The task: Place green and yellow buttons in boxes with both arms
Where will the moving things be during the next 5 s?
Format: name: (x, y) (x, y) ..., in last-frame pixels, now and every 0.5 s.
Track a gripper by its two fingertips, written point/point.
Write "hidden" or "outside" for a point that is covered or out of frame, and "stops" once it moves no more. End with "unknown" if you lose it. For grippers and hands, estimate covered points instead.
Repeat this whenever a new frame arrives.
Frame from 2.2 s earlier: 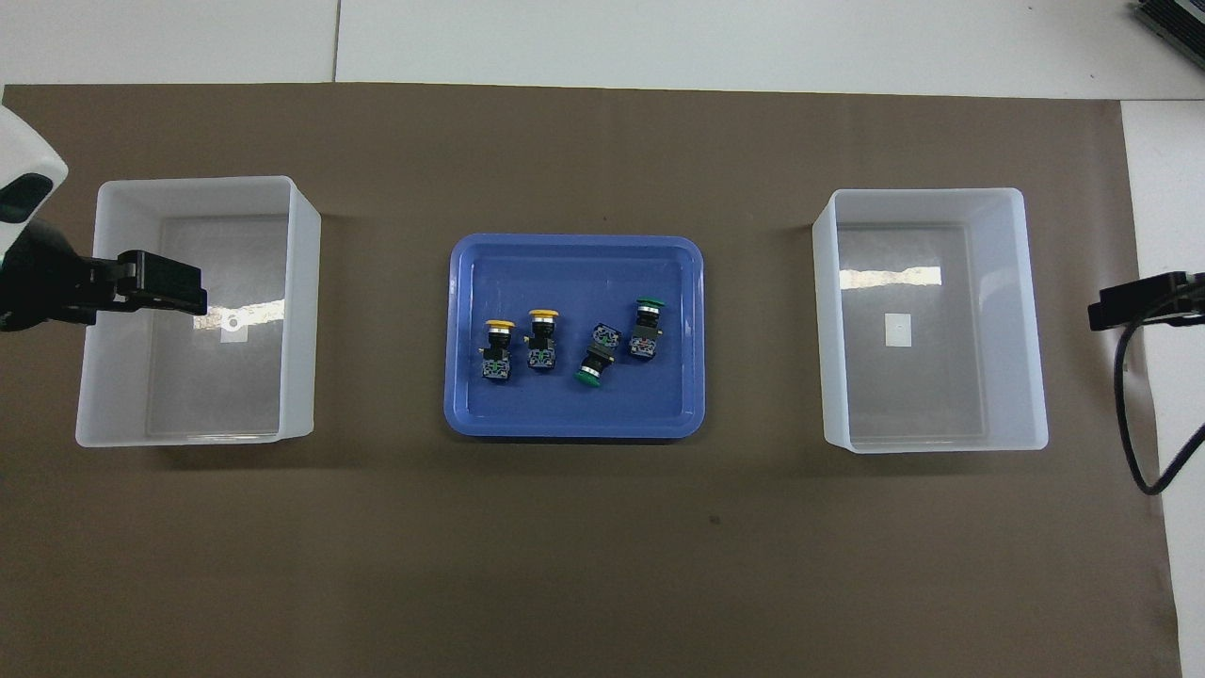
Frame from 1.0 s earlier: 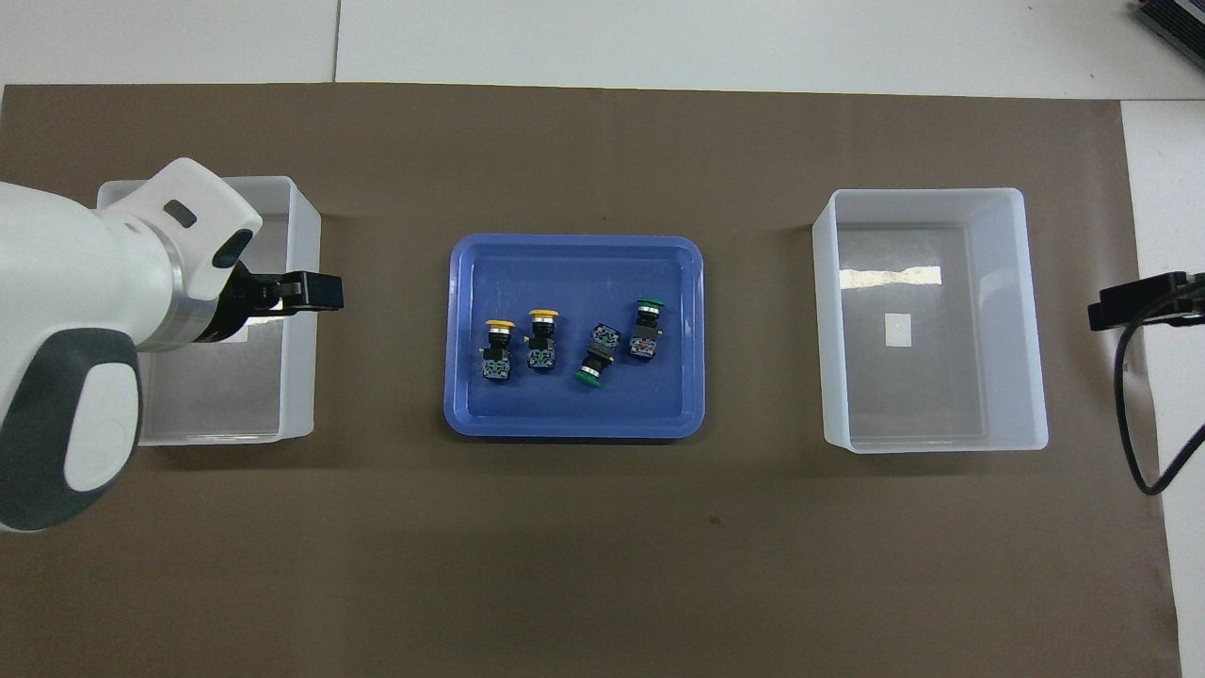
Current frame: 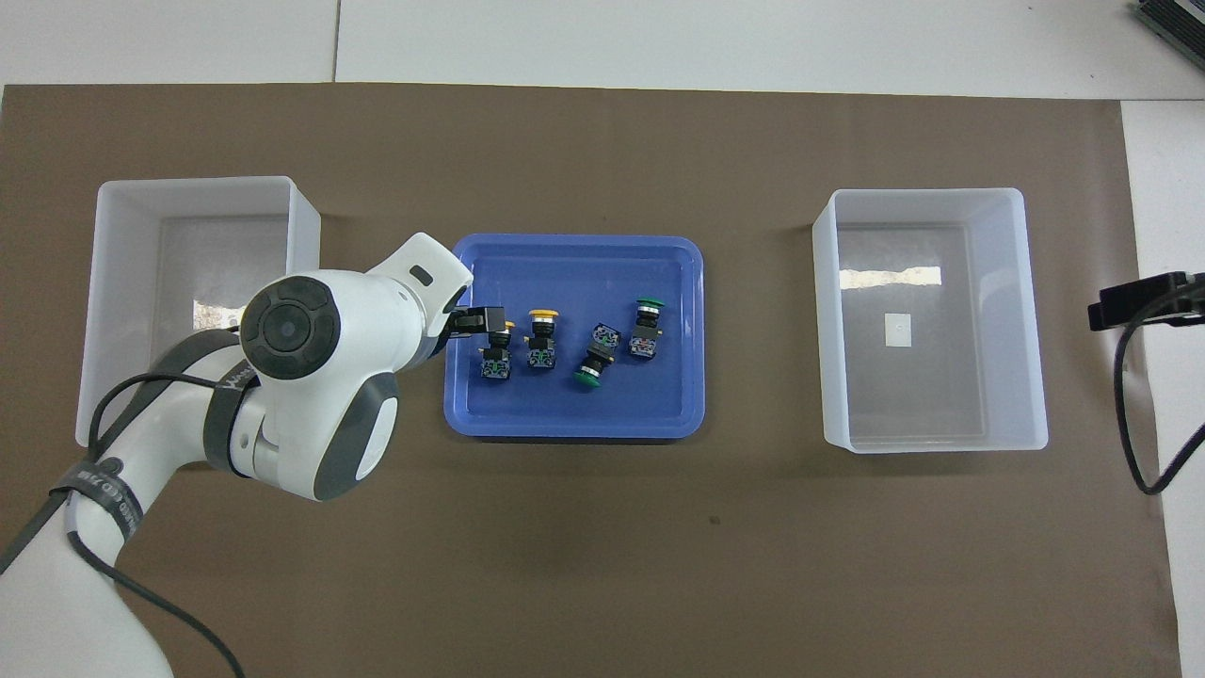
yellow push button: (497, 350) (497, 350) (497, 350) (497, 350) (487, 344) (401, 297) (240, 262) (223, 295) (242, 320) stops
green push button: (646, 330) (646, 330) (646, 330) (646, 330) (646, 330) (646, 330) (646, 330) (646, 330) (646, 330) (674, 304) (794, 266)
robot's left gripper: (487, 317)/(418, 322) (515, 335)/(450, 336) (526, 340)/(463, 340) (520, 341)/(476, 341) (506, 337)/(485, 338) (427, 276)/(403, 280) (250, 242)/(225, 246) (240, 281)/(217, 282) (267, 308)/(221, 306) (236, 259)/(163, 256) (282, 235)/(206, 239)
robot's right gripper: outside/(1099, 316) outside/(1097, 318) (1193, 324)/(1085, 319) (1155, 326)/(1048, 324) (1069, 307)/(969, 305) (830, 305)/(750, 287) (706, 305)/(642, 277) (670, 314)/(607, 298) (670, 314)/(625, 306) (669, 297)/(647, 292) (805, 236)/(780, 229)

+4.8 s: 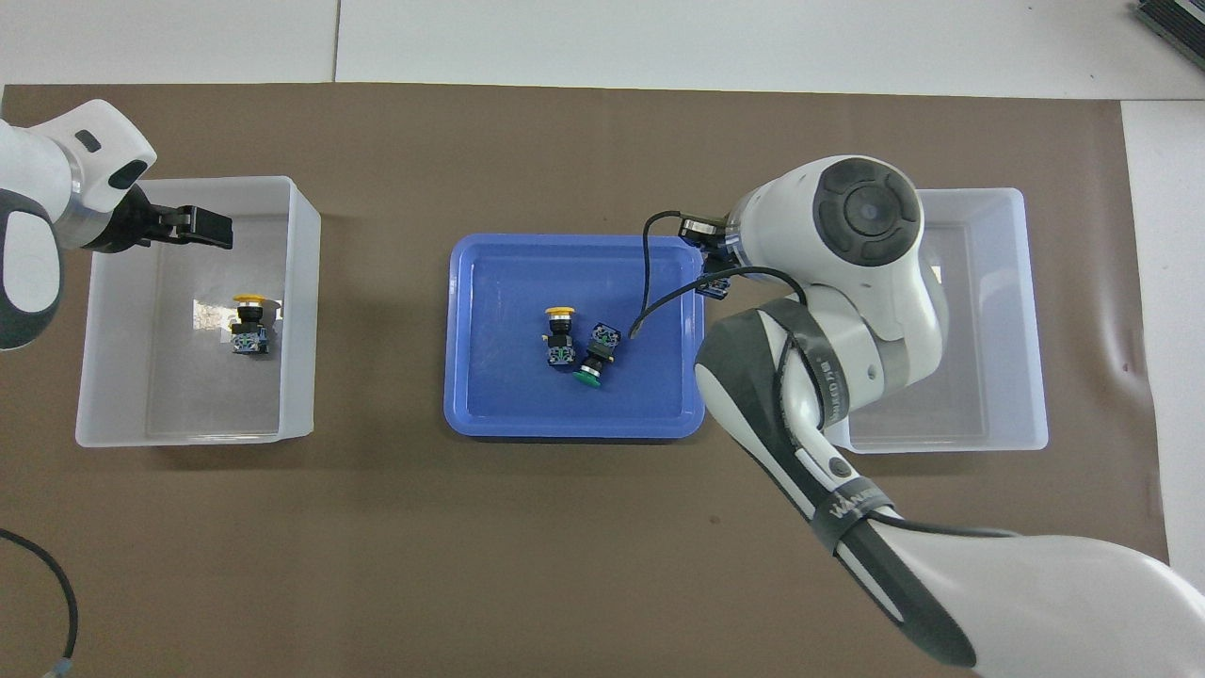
yellow push button: (559, 335) (559, 335) (559, 335) (559, 335) (559, 335) (546, 337) (514, 315) (410, 277) (226, 264) (147, 292) (172, 321)
green push button: (716, 266) (900, 266) (922, 275) (912, 290) (911, 296) hidden (911, 296) stops
green push button: (597, 354) (597, 354) (597, 354) (597, 354) (597, 354) (597, 354) (597, 354) (597, 354) (597, 354) (600, 352) (643, 316)
robot's left gripper: (222, 237)/(144, 235) (382, 248)/(308, 252) (520, 315)/(451, 315) (562, 327)/(497, 330) (574, 326)/(513, 330) (551, 323)/(526, 325) (539, 316)/(517, 318) (425, 249)/(401, 255) (248, 248)/(222, 252) (167, 277)/(141, 276) (191, 311)/(167, 310)
robot's right gripper: (730, 252)/(706, 245) (929, 233)/(902, 231) (931, 256)/(907, 254) (924, 282)/(893, 279) (961, 260)/(890, 257) (879, 261)/(805, 254) (741, 316)/(674, 290) (682, 332)/(622, 302) (629, 361)/(569, 339) (615, 358)/(586, 347) (667, 323)/(639, 311)

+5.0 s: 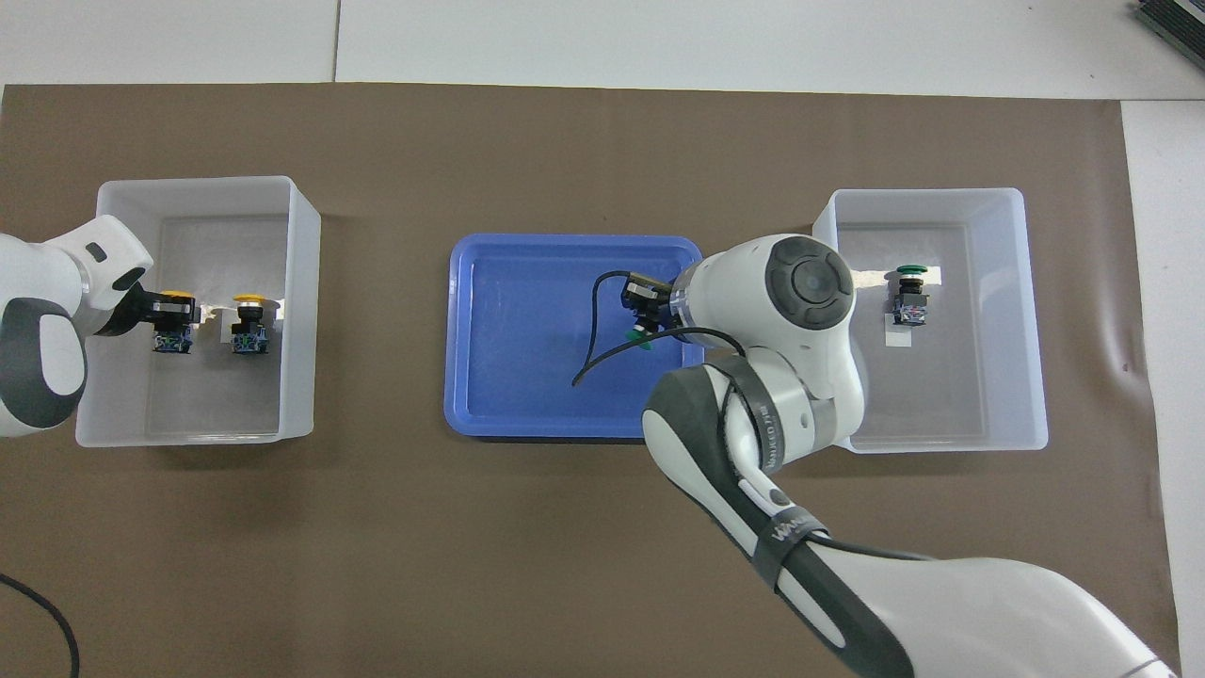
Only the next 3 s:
green push button: (646, 315) (839, 286) (896, 330) (872, 351) stops
robot's left gripper: (191, 312)/(167, 311) (194, 298)/(145, 295) (123, 273)/(65, 270) (143, 281)/(75, 278) (124, 295)/(21, 289) (124, 300)/(18, 294) (155, 321)/(52, 316)
robot's right gripper: (675, 319)/(647, 306) (861, 279)/(828, 276) (908, 323)/(879, 331) (891, 340)/(862, 350) (932, 308)/(865, 321) (1012, 290)/(929, 292) (1154, 315)/(1049, 311)

